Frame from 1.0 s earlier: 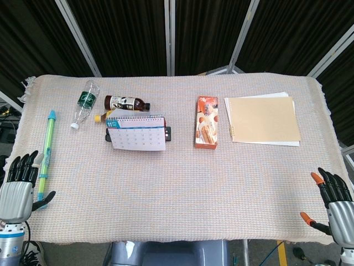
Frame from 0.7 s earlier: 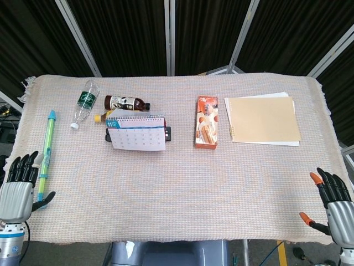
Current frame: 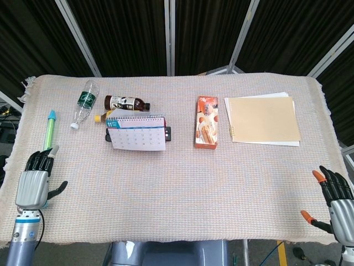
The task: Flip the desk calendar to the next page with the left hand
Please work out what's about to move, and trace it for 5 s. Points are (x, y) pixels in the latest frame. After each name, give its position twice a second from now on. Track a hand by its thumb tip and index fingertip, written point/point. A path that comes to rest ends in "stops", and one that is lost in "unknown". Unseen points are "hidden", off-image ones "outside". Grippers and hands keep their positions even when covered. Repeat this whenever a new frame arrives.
spiral desk calendar: (137, 132) (137, 132) (137, 132) (138, 131) (140, 130) (142, 129) (144, 128) (146, 129) (145, 126) (145, 131) (145, 134)
left robot hand: (66, 182)/(58, 146) (89, 165)/(89, 144) (107, 161)/(109, 146) (115, 157)/(117, 141) (122, 153)/(124, 139) (129, 148)/(133, 136) (134, 145)/(138, 134) (135, 137)/(139, 123) (131, 135)/(134, 103) (126, 138)/(128, 101) (124, 138)/(125, 100)
right robot hand: (302, 212)/(314, 171) (306, 209)/(318, 169) (308, 208)/(322, 167) (309, 206)/(324, 166) (310, 205)/(326, 165) stops

